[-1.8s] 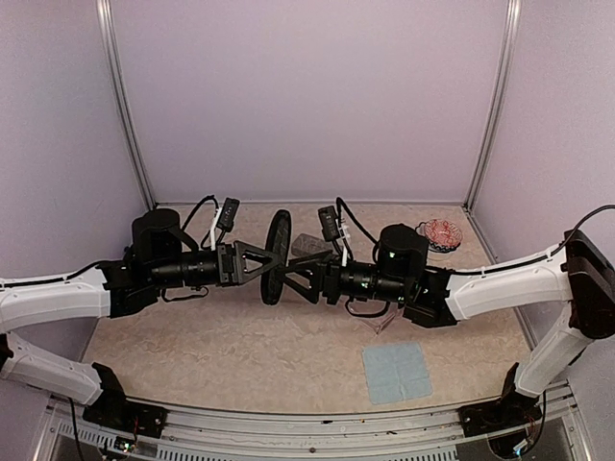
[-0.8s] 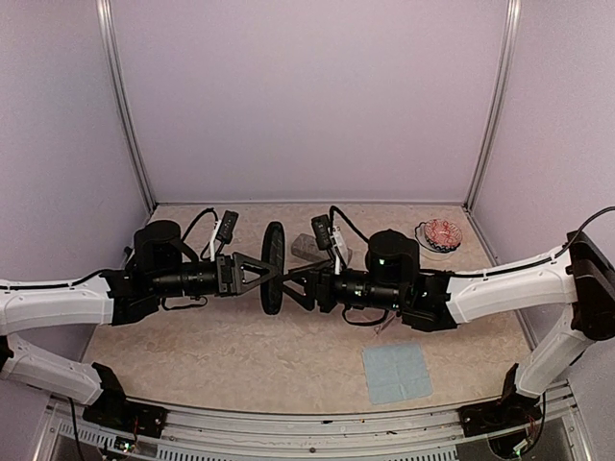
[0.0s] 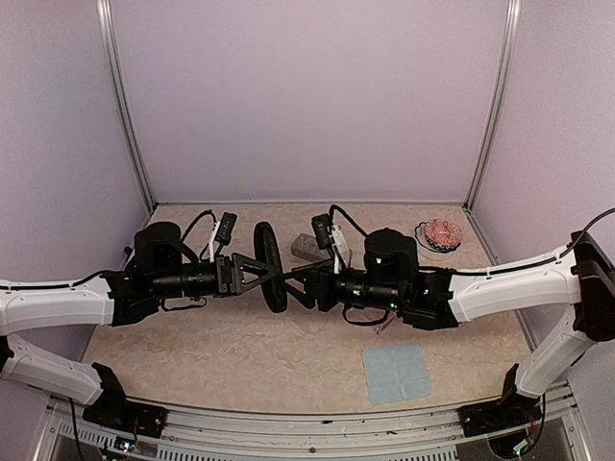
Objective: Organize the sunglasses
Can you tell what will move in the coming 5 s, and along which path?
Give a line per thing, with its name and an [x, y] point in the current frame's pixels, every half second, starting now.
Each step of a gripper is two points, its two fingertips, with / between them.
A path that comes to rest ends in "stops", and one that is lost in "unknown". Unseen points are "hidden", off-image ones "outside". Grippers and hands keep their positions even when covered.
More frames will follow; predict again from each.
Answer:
black glasses case with beige lining: [270, 267] [275, 268] [280, 270] [285, 273] [289, 276] [289, 275] [290, 272] [294, 264] [298, 259] [308, 284] [302, 294]
robot's left gripper: [268, 276]/[276, 272] [268, 276]/[276, 272] [273, 285]/[277, 282] [275, 285]/[277, 286] [276, 286]/[274, 289] [276, 285]/[272, 289] [276, 282]/[273, 287] [276, 280]/[278, 285] [222, 249]/[237, 243] [167, 227]/[191, 216] [169, 237]/[195, 230]
robot's right gripper: [281, 278]/[295, 273] [287, 275]/[301, 270] [302, 275]/[317, 271] [309, 272]/[324, 267] [320, 264]/[332, 255] [315, 263]/[324, 253] [300, 271]/[301, 269] [303, 267]/[305, 266] [313, 248]/[315, 247] [317, 263]/[317, 261] [303, 280]/[303, 278]

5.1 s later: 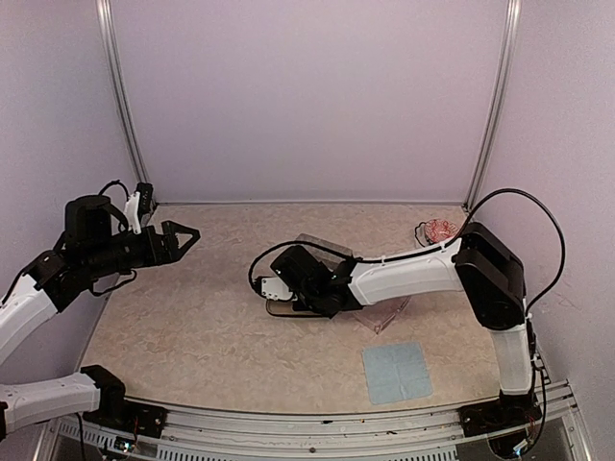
robot's left gripper: [172, 241]/[198, 234] [174, 246]/[200, 240] [173, 247]/[199, 240] [175, 249]/[201, 242] [173, 217]/[199, 207] [174, 223]/[201, 215] [174, 226]/[201, 219] stops
robot's right gripper: [300, 282]/[300, 279] [298, 287]/[299, 273] [297, 286]/[298, 265] [312, 270]/[322, 247] [367, 287]/[385, 273] [392, 329]/[406, 323] [386, 344]/[396, 337] [385, 348]/[395, 341] [386, 347]/[394, 341] [388, 346]/[392, 344] [389, 345]/[389, 345]

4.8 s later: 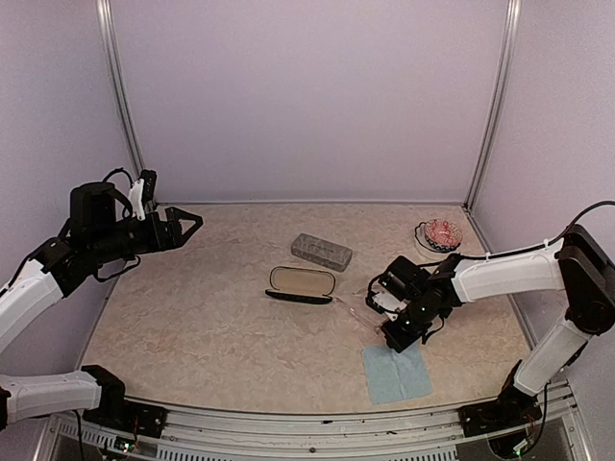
light blue cleaning cloth: [397, 373] [395, 373] [393, 373] [394, 376] [395, 379] [397, 382] stops
robot's right gripper: [389, 345]/[389, 345] [387, 342]/[387, 342] [385, 342]/[385, 342] [390, 354]/[390, 354] [394, 365]/[394, 365] [396, 371]/[396, 371] [400, 377]/[400, 376] [398, 377]/[398, 377] [401, 382]/[401, 382] [402, 384]/[403, 383] [393, 379]/[400, 374]

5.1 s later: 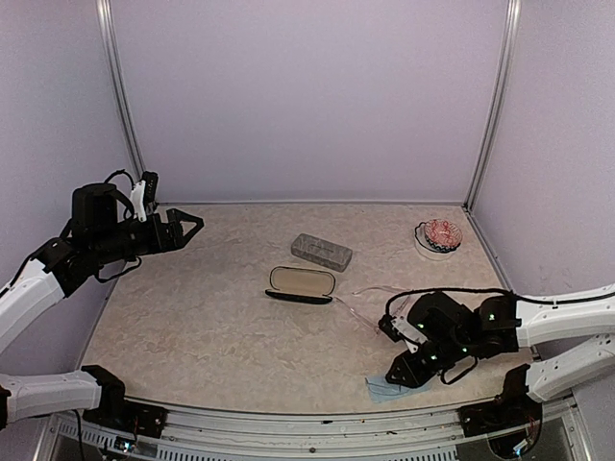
robot's right gripper: [387, 380]/[393, 376] [373, 395]/[380, 388] [375, 396]/[382, 389] [376, 397]/[382, 390] [380, 389]/[381, 389] [378, 388]/[378, 388] [377, 392]/[379, 389] [388, 375]/[398, 366] [413, 372]/[425, 367] stops

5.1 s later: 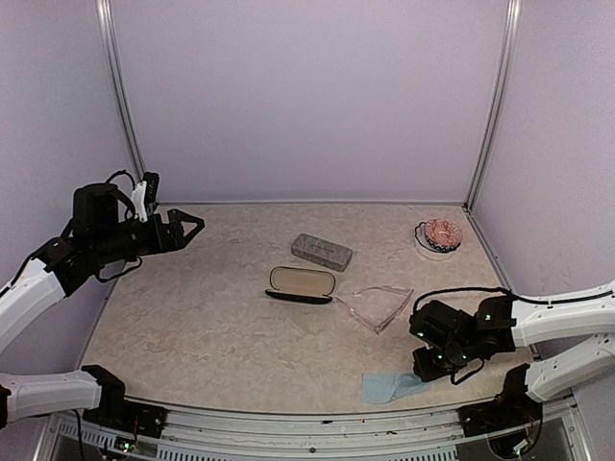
robot's left gripper: [176, 230]/[202, 223] [176, 230]/[202, 223] [176, 230]/[202, 223] [176, 230]/[202, 223] [176, 230]/[202, 223] [196, 240]/[221, 236] [272, 305]/[297, 313] [334, 342]/[353, 354] [361, 367]/[375, 379] [368, 376]/[377, 385] [372, 382]/[373, 382]
robot's right gripper: [415, 370]/[424, 367] [417, 372]/[424, 369] [421, 369]/[421, 369] [421, 361]/[422, 361] [411, 350]/[419, 349] [410, 360]/[421, 358] [414, 367]/[425, 365] [417, 367]/[422, 366] stops

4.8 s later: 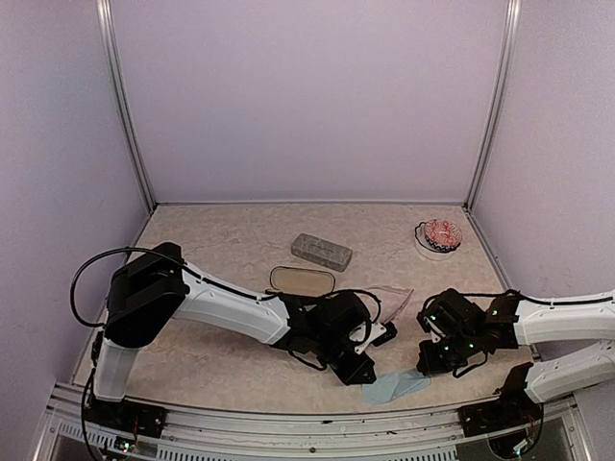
light blue cleaning cloth: [395, 386] [374, 378] [349, 369] [326, 363] [311, 331] [305, 304] [302, 281] [302, 279] [301, 284] stops
robot's left gripper: [372, 382]/[373, 383] [351, 378]/[351, 378] [327, 364]/[328, 364] [306, 357]/[306, 357] [287, 327]/[287, 327] [280, 274]/[280, 274] [280, 269]/[280, 269] [280, 271]/[280, 271] [280, 277]/[280, 277] [283, 278]/[283, 278] [275, 276]/[288, 277]
robot's right gripper: [419, 367]/[419, 367] [401, 356]/[401, 356] [373, 351]/[373, 351] [346, 355]/[346, 355] [332, 312]/[332, 312] [327, 282]/[327, 282] [328, 268]/[328, 268] [327, 269]/[327, 269] [325, 275]/[325, 275] [326, 276]/[327, 276] [322, 275]/[330, 274]

